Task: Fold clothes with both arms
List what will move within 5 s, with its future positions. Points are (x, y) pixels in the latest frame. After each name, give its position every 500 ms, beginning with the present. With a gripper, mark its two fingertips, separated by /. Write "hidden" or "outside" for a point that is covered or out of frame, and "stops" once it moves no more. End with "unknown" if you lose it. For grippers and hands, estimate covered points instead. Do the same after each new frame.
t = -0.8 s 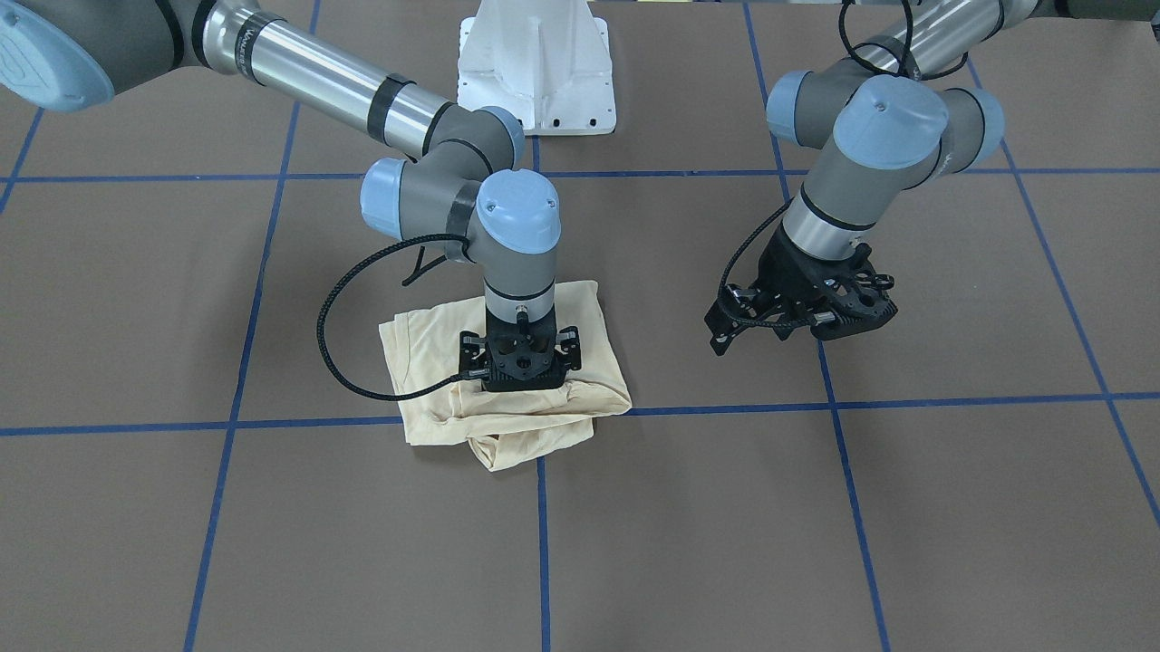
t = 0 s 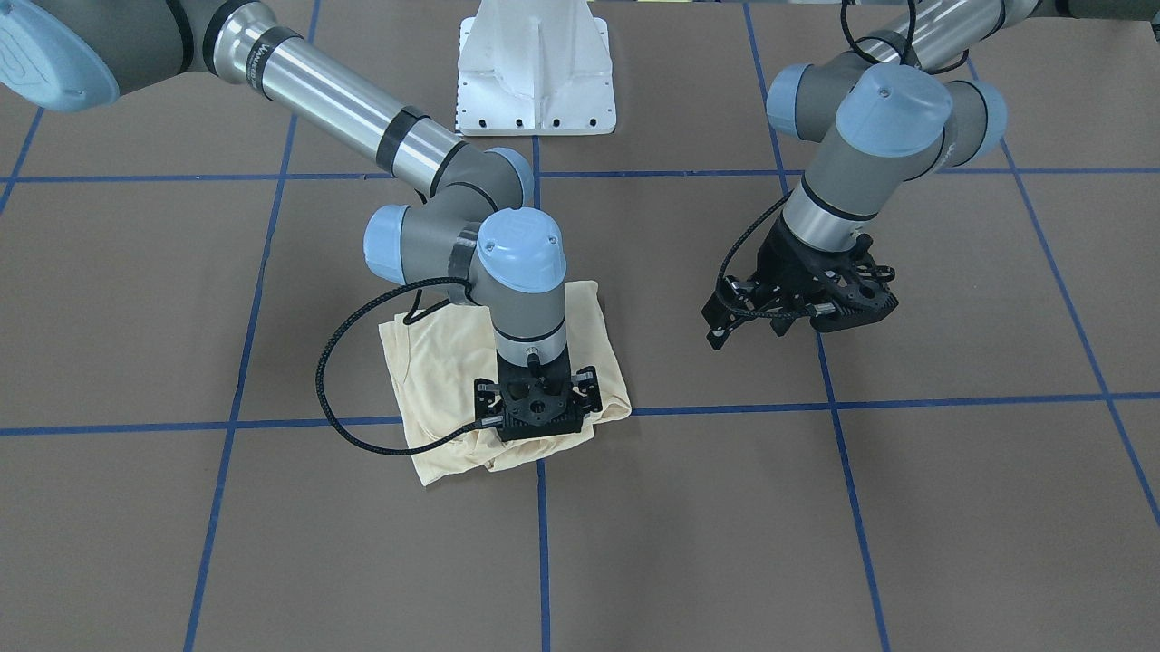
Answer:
robot's left gripper: (773, 333)/(714, 344) (776, 331)/(718, 342) (777, 332)/(718, 343) (776, 331)/(717, 342) (775, 331)/(717, 342) (778, 332)/(719, 343) (780, 334)/(721, 345) (807, 327)/(744, 330) (959, 326)/(888, 321) outside/(1110, 328) outside
robot's right gripper: (575, 428)/(508, 436) (607, 424)/(538, 438) (565, 405)/(497, 416) (565, 424)/(499, 435) (573, 443)/(507, 456) (578, 459)/(512, 474) (582, 464)/(515, 480) (561, 467)/(488, 482) (397, 460)/(309, 475) (100, 438)/outside outside

